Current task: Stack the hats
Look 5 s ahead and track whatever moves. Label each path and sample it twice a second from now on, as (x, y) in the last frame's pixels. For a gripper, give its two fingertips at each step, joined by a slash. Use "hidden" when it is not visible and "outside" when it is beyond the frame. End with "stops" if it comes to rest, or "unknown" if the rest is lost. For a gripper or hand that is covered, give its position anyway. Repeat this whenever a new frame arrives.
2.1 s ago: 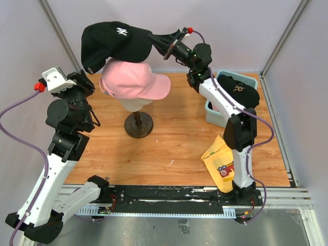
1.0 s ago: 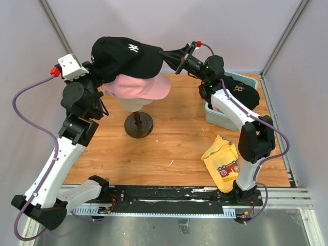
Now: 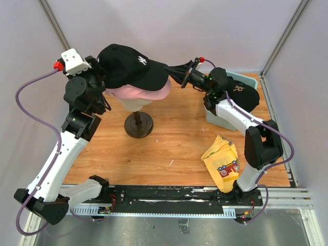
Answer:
black cap with white logo: (132, 67) (133, 68) (133, 69) (133, 69) (133, 69) (133, 69) (133, 69) (134, 69) (133, 69) (133, 71) (134, 74)
robot's left gripper: (82, 63)/(94, 58) (66, 63)/(78, 52) (83, 74)/(91, 65) (95, 76)/(101, 69) (91, 75)/(96, 67) (94, 75)/(99, 68) (95, 76)/(99, 69) (98, 77)/(102, 72) (101, 73)/(103, 70) stops
robot's right gripper: (165, 68)/(165, 69) (166, 68)/(166, 69) (167, 69)/(166, 69) (167, 70)/(166, 70) (168, 70)/(167, 71) (167, 70)/(167, 71) (167, 70)/(167, 71) (167, 70)/(167, 71) (167, 70)/(167, 70) (167, 74)/(167, 74) (168, 80)/(168, 80)

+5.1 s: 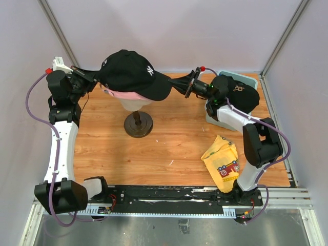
pink cap: (134, 81) (134, 81) (134, 82) (134, 82) (134, 82) (134, 80) (134, 78) (134, 77) (133, 75) stops
robot's left gripper: (101, 72)/(101, 72) (102, 73)/(102, 73) (102, 74)/(102, 74) (102, 75)/(102, 75) (102, 76)/(102, 76) (101, 76)/(101, 76) (99, 81)/(102, 76) (95, 84)/(99, 77) (94, 84)/(98, 75) (93, 82)/(97, 70) (82, 78)/(86, 67)
robot's right gripper: (169, 82)/(168, 82) (169, 86)/(169, 86) (169, 87)/(169, 87) (169, 87)/(169, 87) (169, 87)/(169, 87) (173, 83)/(173, 84) (174, 81)/(174, 83) (178, 82)/(179, 85) (180, 85)/(182, 88) (181, 81)/(183, 85) (194, 74)/(198, 77)

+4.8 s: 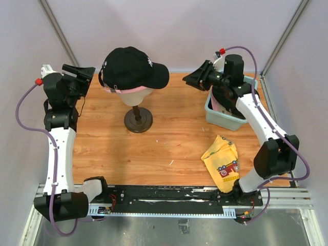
robot's left gripper: (89, 80)/(92, 68) (75, 61)/(79, 51) (133, 23)/(143, 18) (202, 56)/(215, 59) (216, 84)/(227, 88) (211, 85)/(223, 87) (214, 85)/(225, 87) (215, 84)/(226, 86) (210, 82)/(222, 84) (206, 82)/(218, 84) (210, 83)/(219, 84)
robot's right gripper: (184, 79)/(186, 82) (220, 78)/(226, 82) (238, 79)/(246, 86) (251, 70)/(261, 79) (266, 70)/(281, 85) (273, 73)/(288, 88) (272, 76)/(287, 90) (265, 75)/(280, 88) (261, 74)/(275, 87) stops

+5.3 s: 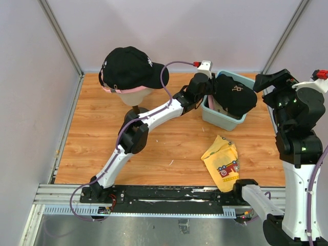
black cap with gold logo: (235, 95) (237, 95) (238, 95) (238, 93) (238, 94) (239, 95) (239, 97) (234, 98) (232, 95) (236, 104) (243, 106)
robot's left gripper: (213, 83)/(217, 83) (218, 82)/(220, 82) (222, 82)/(222, 82) (222, 76)/(223, 76) (226, 73)/(226, 74) (230, 77)/(230, 77) (235, 78)/(235, 79) (242, 92)/(242, 93) (241, 91)/(241, 93) (232, 77)/(235, 82) (229, 78)/(233, 83)
robot's right gripper: (259, 75)/(274, 87) (256, 77)/(272, 88) (251, 80)/(268, 90) (244, 76)/(263, 83) (243, 65)/(264, 70) (241, 68)/(262, 72) (238, 70)/(257, 76) (247, 85)/(248, 85) (247, 86)/(247, 86) (254, 98)/(254, 98) (264, 101)/(264, 101)

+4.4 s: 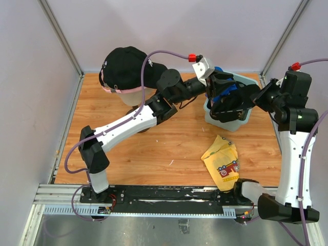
black cap with gold logo: (235, 104) (242, 106) (249, 108) (258, 109) (265, 86) (233, 72) (221, 73) (217, 74) (214, 76) (211, 78) (190, 70)
robot's left gripper: (233, 76)/(235, 81) (230, 78)/(233, 83) (228, 78)/(232, 83) (228, 77)/(232, 82) (222, 53)/(228, 57) (200, 47)/(211, 51) (182, 37)/(195, 45) (185, 39)/(198, 54) (197, 50)/(198, 51) (186, 50)/(186, 50) (168, 38)/(168, 38)
robot's right gripper: (252, 96)/(253, 97) (263, 101)/(263, 101) (269, 104)/(269, 105) (279, 106)/(280, 107) (288, 86)/(288, 86) (259, 67)/(260, 67) (250, 63)/(251, 63) (245, 62)/(246, 61) (240, 62)/(241, 62) (239, 61)/(244, 56) (244, 51)/(250, 52)

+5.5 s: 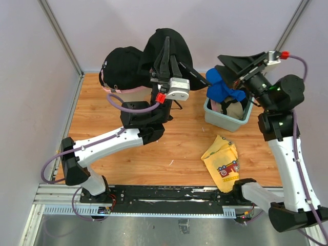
black cap with gold logo: (170, 61) (165, 59) (162, 58) (162, 59) (156, 51) (136, 34) (116, 22) (120, 26) (118, 42) (126, 49) (127, 51)
robot's left gripper: (171, 38)/(171, 38) (168, 37)/(168, 37) (169, 37)/(169, 37) (171, 40)/(171, 40) (162, 43)/(162, 43) (97, 48)/(120, 46) (79, 57)/(101, 50) (76, 67)/(80, 65) (72, 68)/(77, 65) (76, 64)/(84, 60) (80, 61)/(90, 57)
robot's right gripper: (219, 56)/(216, 65) (215, 76)/(210, 87) (196, 81)/(191, 95) (197, 70)/(189, 84) (192, 66)/(191, 66) (162, 41)/(162, 41) (149, 26)/(148, 26) (149, 26)/(149, 26) (144, 43)/(144, 43) (152, 49)/(152, 49) (154, 50)/(154, 50)

